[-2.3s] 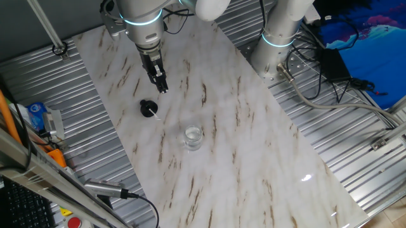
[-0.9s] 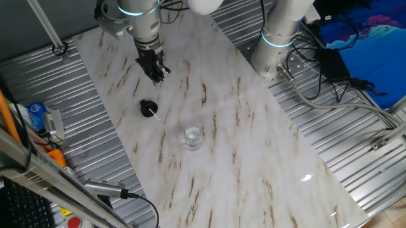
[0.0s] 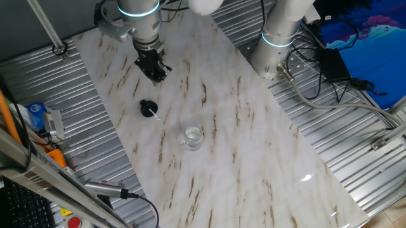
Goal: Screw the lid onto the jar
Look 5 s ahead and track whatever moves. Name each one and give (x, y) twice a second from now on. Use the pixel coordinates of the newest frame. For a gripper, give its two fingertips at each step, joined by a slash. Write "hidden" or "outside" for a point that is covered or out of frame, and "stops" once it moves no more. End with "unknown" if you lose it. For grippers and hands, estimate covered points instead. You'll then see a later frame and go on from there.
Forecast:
gripper: (157, 85)/(157, 85) (151, 86)/(151, 86) (146, 87)/(146, 87) (145, 86)/(145, 86) (145, 87)/(145, 87) (148, 86)/(143, 87) (153, 83)/(137, 88) stops

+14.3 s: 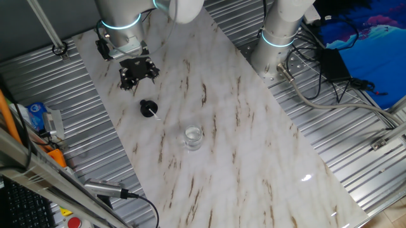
gripper: (152, 84)/(133, 94) (153, 88)/(134, 97) (154, 91)/(135, 100) (155, 92)/(136, 101) (155, 92)/(136, 101) (155, 92)/(136, 101) (155, 92)/(136, 101) (155, 92)/(137, 102) (154, 94)/(137, 105) (156, 93)/(135, 106) (157, 96)/(136, 109)

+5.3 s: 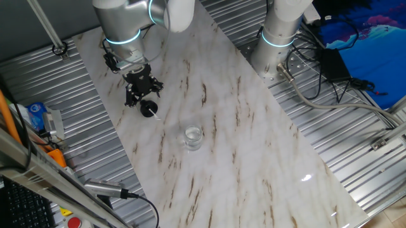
gripper: (159, 97)/(137, 110) (159, 99)/(138, 112) (159, 99)/(138, 112) (159, 100)/(138, 113) (160, 101)/(138, 114) (160, 101)/(139, 114) (160, 102)/(139, 114) (160, 102)/(139, 115) (160, 103)/(139, 115) (157, 106)/(142, 114) (157, 106)/(143, 114)

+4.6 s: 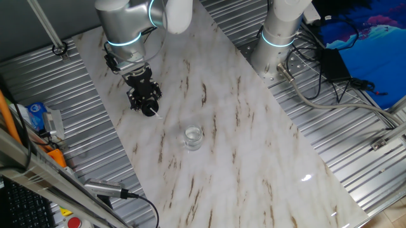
black lid with white spoon: (150, 108) (150, 107) (150, 107) (151, 104) (152, 101) (153, 99) (156, 99) (162, 98) (166, 98) stops
gripper: (157, 106)/(142, 114) (157, 106)/(143, 114) (157, 105)/(143, 113) (157, 102)/(143, 109) (159, 98)/(144, 104) (161, 97)/(145, 103) (163, 96)/(147, 102) (170, 94)/(153, 99) (174, 94)/(157, 99) stops

